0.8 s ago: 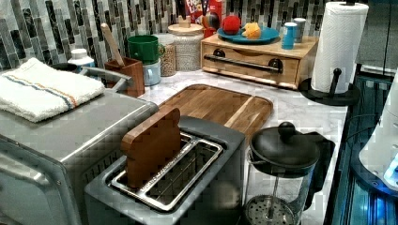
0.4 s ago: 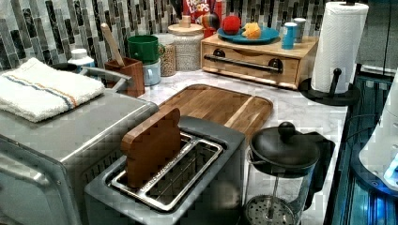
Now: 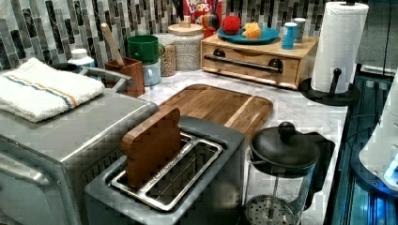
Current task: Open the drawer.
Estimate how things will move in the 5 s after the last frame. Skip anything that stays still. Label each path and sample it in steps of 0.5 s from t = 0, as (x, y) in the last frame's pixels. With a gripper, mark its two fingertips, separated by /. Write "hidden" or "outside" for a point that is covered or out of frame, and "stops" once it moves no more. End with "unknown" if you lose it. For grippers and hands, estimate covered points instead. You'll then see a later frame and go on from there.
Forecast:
black robot gripper: (179, 17)/(203, 2) (190, 31)/(214, 21) (213, 50)/(229, 40) (222, 57)/(234, 47) (221, 57)/(232, 46) (222, 70)/(231, 59) (223, 75)/(231, 63) (221, 73)/(232, 61) (220, 71)/(233, 59) (219, 69)/(234, 56) (208, 72)/(225, 61)

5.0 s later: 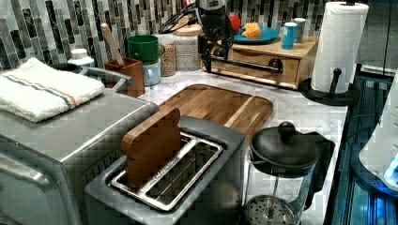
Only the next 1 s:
black robot gripper: (208, 72)/(225, 61) (203, 78)/(221, 66) (200, 82)/(219, 70)

